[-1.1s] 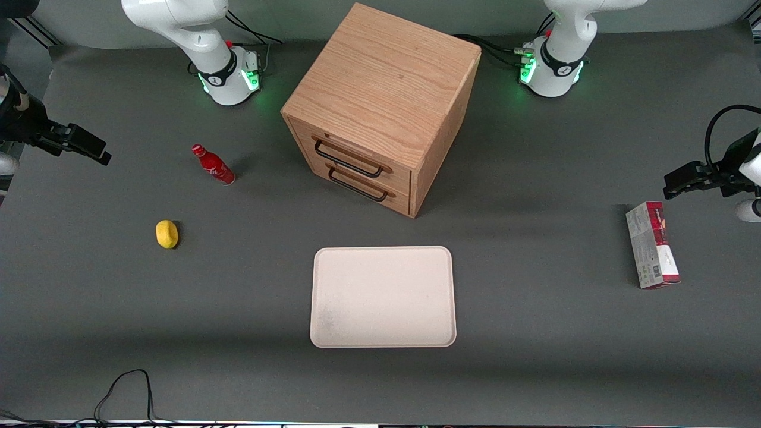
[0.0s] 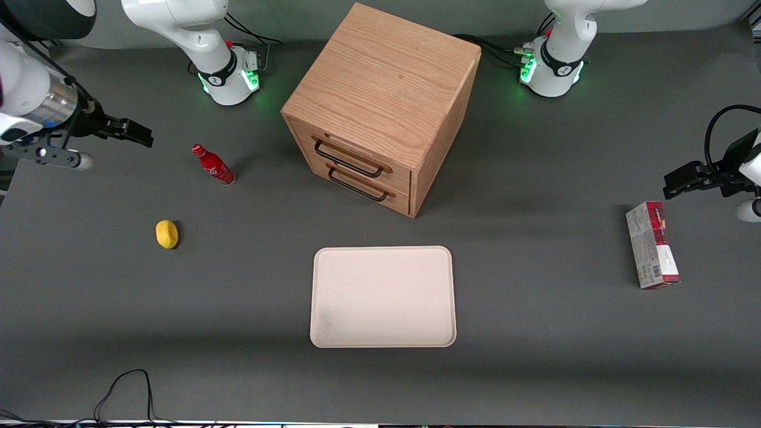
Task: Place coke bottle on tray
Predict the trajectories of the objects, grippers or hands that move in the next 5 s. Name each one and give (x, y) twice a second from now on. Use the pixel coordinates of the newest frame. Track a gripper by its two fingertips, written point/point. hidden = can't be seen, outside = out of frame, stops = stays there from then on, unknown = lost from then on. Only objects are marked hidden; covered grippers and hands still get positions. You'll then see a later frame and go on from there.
red coke bottle: (214, 165) (214, 165) (214, 165) (214, 165) (214, 165) (214, 165) (213, 166) (209, 173) (203, 182) (198, 192) (231, 218)
gripper: (110, 135)/(151, 142) (138, 122)/(174, 126) (158, 137)/(191, 139) (173, 145)/(205, 146) (180, 153)/(211, 154) (183, 153)/(213, 154) (195, 155)/(208, 155) (193, 157)/(204, 158) (163, 164)/(175, 165) (151, 174)/(166, 174) (210, 199)/(224, 202)

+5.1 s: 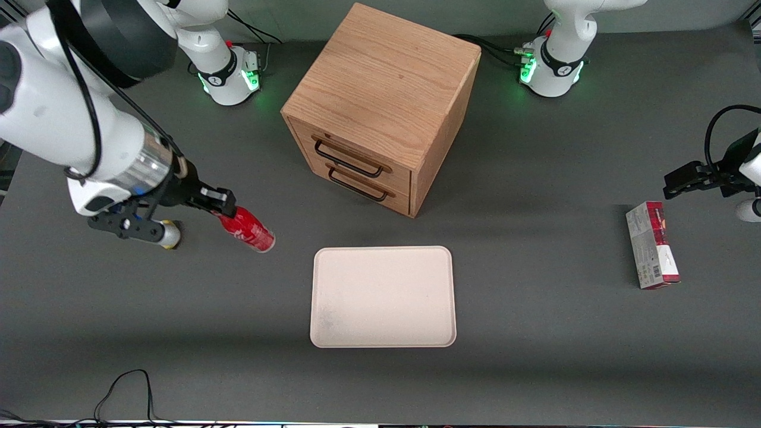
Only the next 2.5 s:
red coke bottle: (245, 227) (290, 276) (318, 309) (325, 318) stops
gripper: (220, 211)/(234, 214) (277, 266)/(291, 268) (305, 298)/(317, 300) (309, 306)/(321, 308) (307, 309)/(325, 312) (296, 309)/(331, 315)

